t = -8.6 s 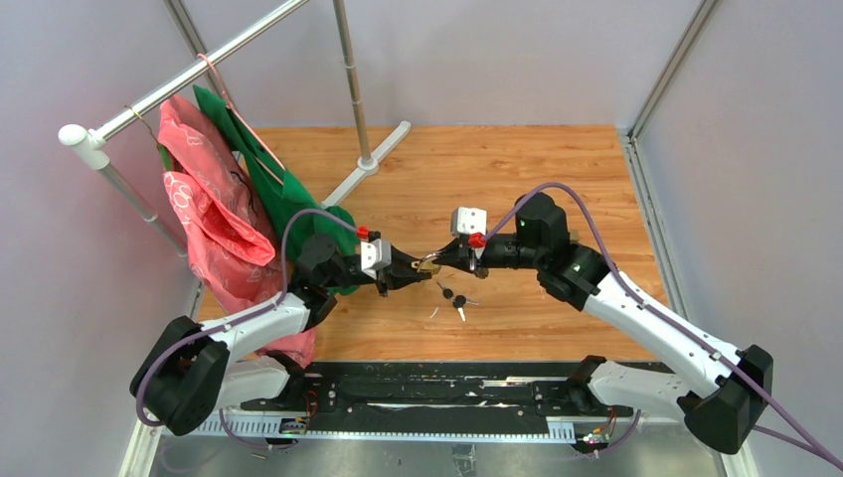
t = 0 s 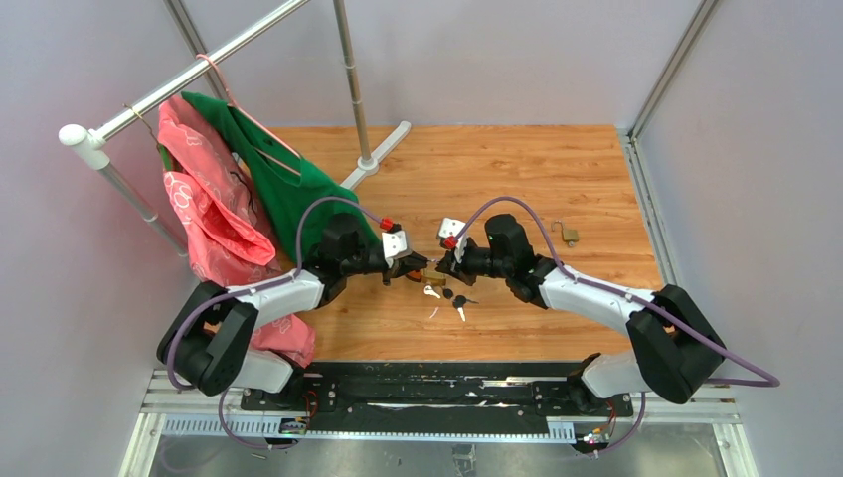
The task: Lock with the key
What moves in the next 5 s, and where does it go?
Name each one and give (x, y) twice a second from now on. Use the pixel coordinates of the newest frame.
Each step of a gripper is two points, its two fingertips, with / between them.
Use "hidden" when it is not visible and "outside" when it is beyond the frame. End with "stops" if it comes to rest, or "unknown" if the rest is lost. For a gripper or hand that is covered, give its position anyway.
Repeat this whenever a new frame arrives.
brass padlock: (435, 278) (436, 278) (438, 277) (440, 277) (439, 276) (444, 277) (450, 280) stops
black-headed keys: (457, 300) (457, 300) (457, 300) (457, 300) (457, 300) (461, 308) (465, 315) stops
small silver keys: (431, 291) (432, 291) (433, 290) (435, 290) (434, 290) (443, 291) (452, 293) hidden hidden hidden hidden
robot's left gripper: (427, 266)/(427, 266) (432, 266)/(432, 266) (435, 264)/(435, 264) (437, 272)/(437, 272) (434, 270)/(434, 270) (435, 270)/(435, 270) (432, 307)/(432, 307) (427, 289)/(433, 304) (438, 267)/(440, 281) (443, 280)/(443, 280) (444, 279)/(444, 279)
robot's right gripper: (438, 265)/(438, 264) (442, 267)/(442, 266) (444, 265)/(445, 264) (445, 265)/(446, 264) (440, 264)/(441, 263) (442, 264)/(442, 263) (444, 280)/(445, 279) (445, 281)/(446, 280) (445, 283)/(445, 282) (445, 283)/(445, 282) (449, 304)/(456, 280)

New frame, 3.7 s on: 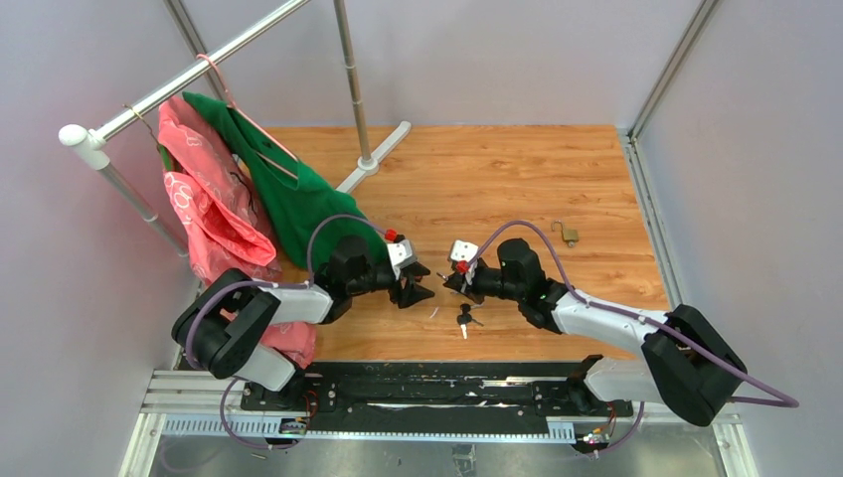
robot's left gripper: (429, 273)/(435, 293) (441, 271)/(442, 280) (443, 280)/(443, 280) (444, 280)/(444, 280) (444, 280)/(444, 280) (444, 274)/(444, 274) (442, 275)/(442, 275) (434, 273)/(434, 273) (423, 284)/(423, 284) (424, 283)/(424, 284) (415, 274)/(415, 288)
robot's right gripper: (445, 281)/(445, 280) (445, 283)/(445, 282) (446, 282)/(446, 281) (456, 305)/(467, 281) (470, 304)/(477, 293) (465, 299)/(466, 296) (463, 297)/(464, 294) (448, 296)/(451, 287) (440, 285)/(444, 267) (433, 281)/(433, 280) (428, 280)/(428, 280)

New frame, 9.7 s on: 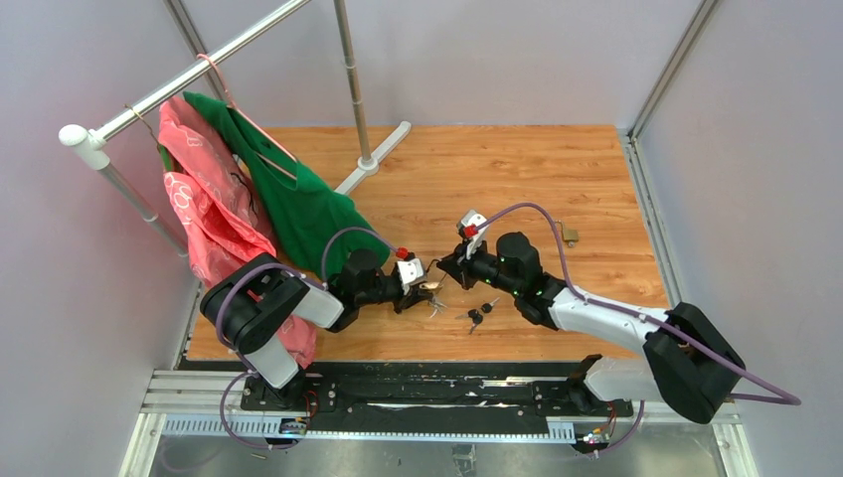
robot's left gripper: (432, 290)/(434, 294) (431, 292)/(433, 299) (435, 299)/(436, 302) (436, 304)/(436, 308) (437, 303)/(437, 307) (439, 285)/(441, 304) (434, 271)/(437, 288) (432, 278)/(433, 282) stops
robot's right gripper: (439, 260)/(439, 260) (444, 263)/(445, 263) (444, 270)/(444, 270) (435, 283)/(435, 282) (434, 281)/(434, 281) (438, 276)/(438, 276) (438, 274)/(439, 274) (439, 274)/(439, 274) (438, 274)/(439, 273) (443, 311)/(447, 289) (438, 299)/(439, 295)

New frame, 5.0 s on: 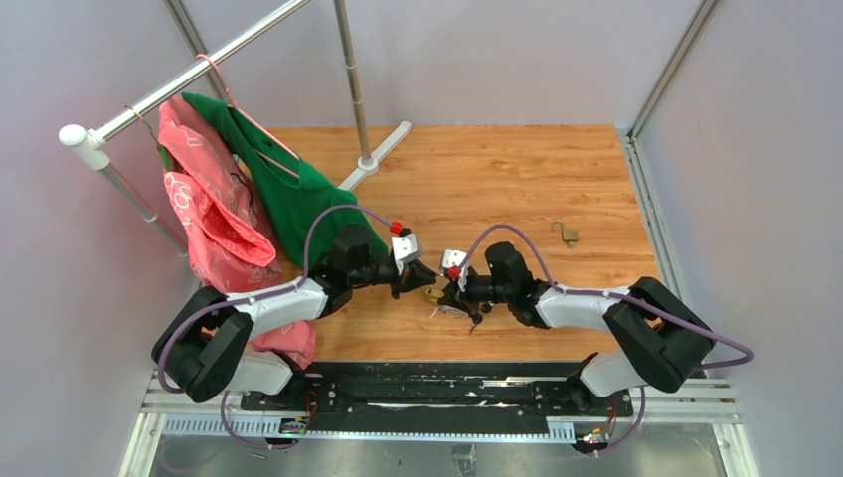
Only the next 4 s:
robot's left gripper: (436, 280)/(436, 280) (434, 284)/(434, 284) (432, 282)/(432, 282) (432, 284)/(432, 284) (438, 283)/(438, 283) (452, 284)/(452, 284) (454, 282)/(454, 282) (446, 273)/(446, 273) (446, 272)/(446, 272)
robot's right gripper: (438, 299)/(439, 295) (443, 296)/(444, 291) (443, 296)/(444, 291) (444, 296)/(445, 291) (446, 294)/(447, 290) (447, 292)/(449, 287) (451, 293)/(453, 289) (451, 291)/(452, 286) (445, 289)/(449, 276)

